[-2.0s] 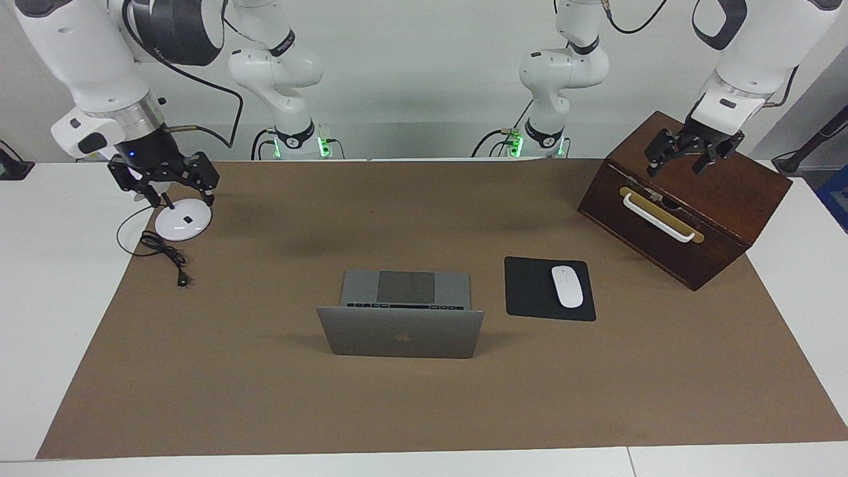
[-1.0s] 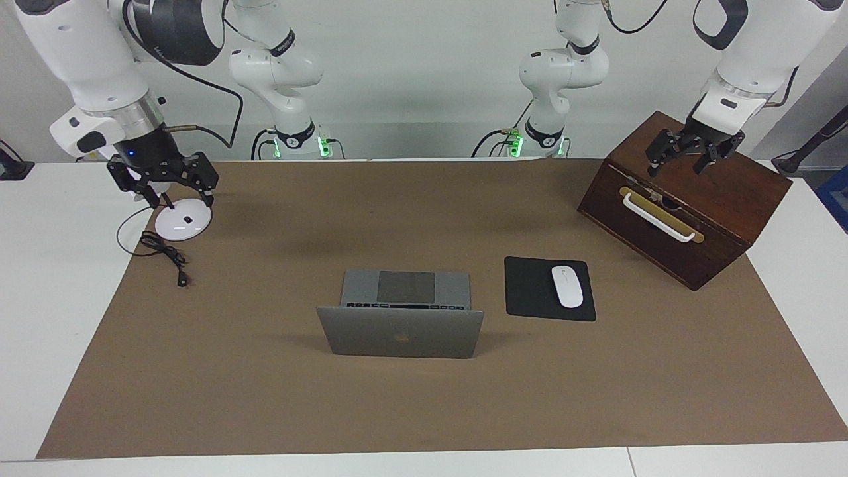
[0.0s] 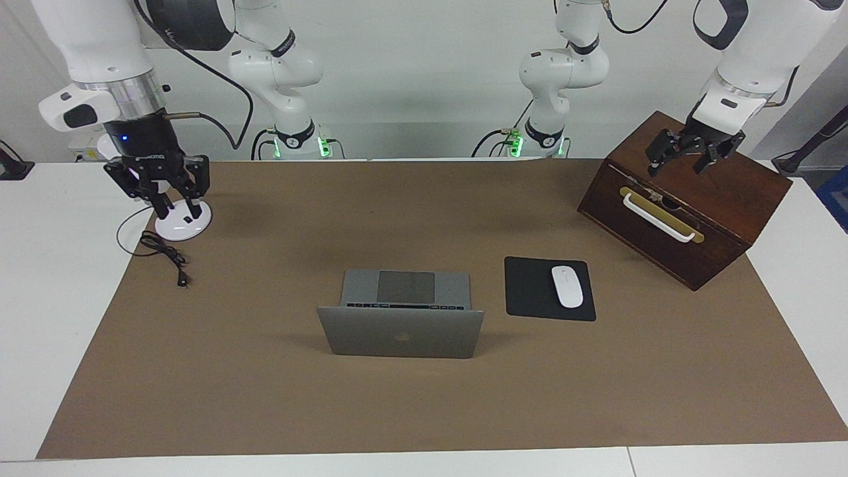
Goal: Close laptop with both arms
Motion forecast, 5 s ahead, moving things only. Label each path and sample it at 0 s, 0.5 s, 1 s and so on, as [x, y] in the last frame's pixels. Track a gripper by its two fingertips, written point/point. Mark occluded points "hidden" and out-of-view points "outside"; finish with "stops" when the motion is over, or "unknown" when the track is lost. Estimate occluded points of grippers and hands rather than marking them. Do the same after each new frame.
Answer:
robot's left gripper: [655, 172]/[698, 168] [654, 172]/[698, 168] [655, 171]/[699, 167] [656, 171]/[699, 167] [666, 182]/[689, 180] [675, 191]/[676, 191] [617, 216]/[617, 216] [553, 245]/[553, 246] [505, 266]/[505, 266] [486, 275]/[487, 275] [474, 284]/[474, 284]
robot's right gripper: [164, 216]/[198, 215] [193, 270]/[194, 270] [257, 313]/[258, 313] [295, 336]/[295, 336] [326, 365]/[327, 365] [326, 366]/[327, 366] [329, 369]/[330, 369] [330, 369]/[330, 369] [361, 368]/[362, 368] [392, 355]/[392, 355] [386, 363]/[387, 363]

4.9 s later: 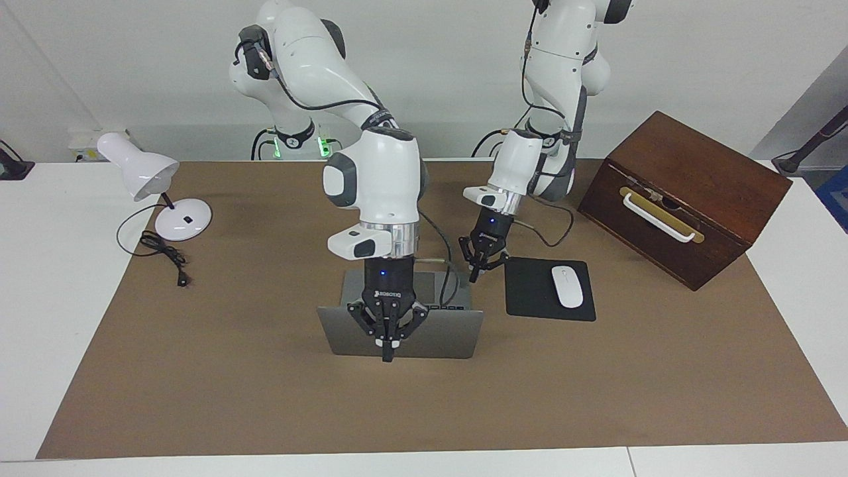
robot's right gripper: [387, 360]/[388, 360] [389, 363]/[389, 363] [391, 359]/[391, 359] [400, 346]/[400, 346] [404, 333]/[405, 333] [402, 320]/[402, 320] [398, 306]/[399, 306] [391, 305]/[392, 305] [399, 300]/[399, 300] stops

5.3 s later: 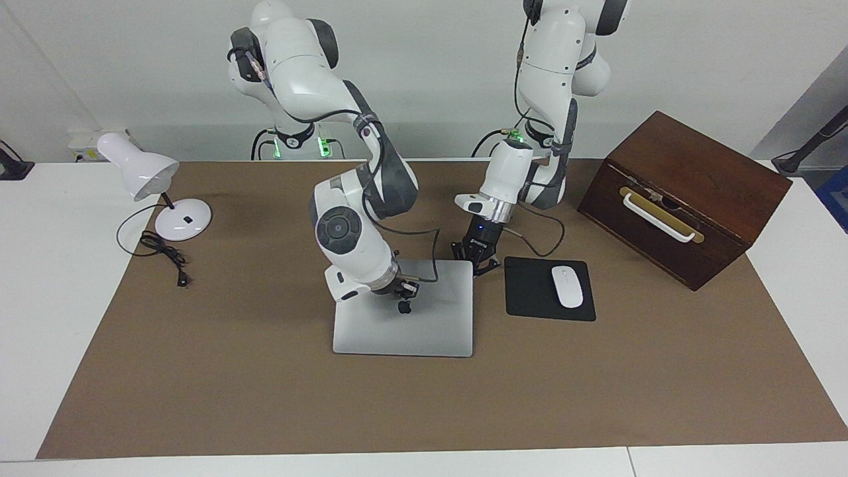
robot's left gripper: [466, 286]/[466, 286] [466, 286]/[466, 286] [466, 286]/[466, 286] [466, 286]/[466, 286] [466, 286]/[466, 287] [466, 286]/[466, 286] [469, 281]/[469, 282] [478, 264]/[478, 264] [510, 241]/[510, 241] [580, 224]/[580, 224] [632, 211]/[633, 211]
robot's right gripper: [400, 296]/[400, 296] [401, 301]/[401, 301] [401, 301]/[401, 301] [378, 282]/[379, 282] [265, 236]/[266, 235] [167, 215]/[210, 207] [162, 199]/[213, 196] [163, 197]/[213, 197] [171, 196]/[220, 197] [175, 190]/[225, 190] [174, 188]/[224, 188]

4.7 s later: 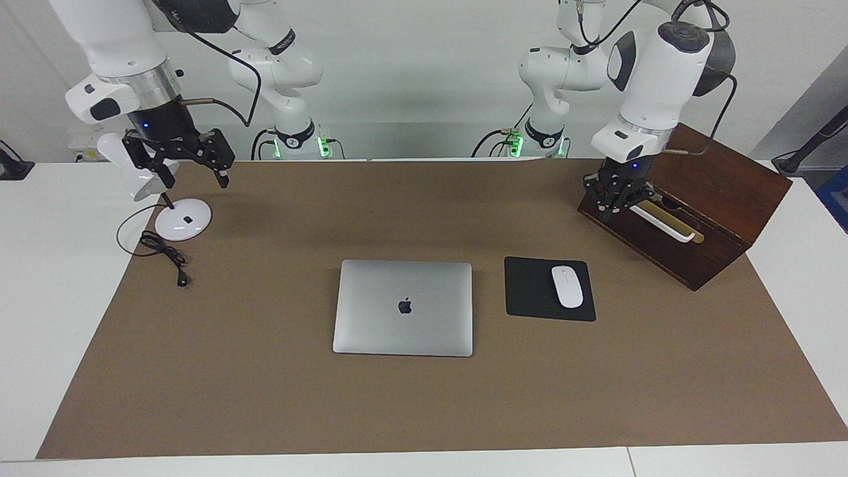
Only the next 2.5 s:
robot's left gripper: [606, 218]/[606, 218] [640, 203]/[653, 203] [659, 189]/[707, 188] [666, 187]/[711, 182] [660, 188]/[705, 183] [659, 186]/[702, 180]

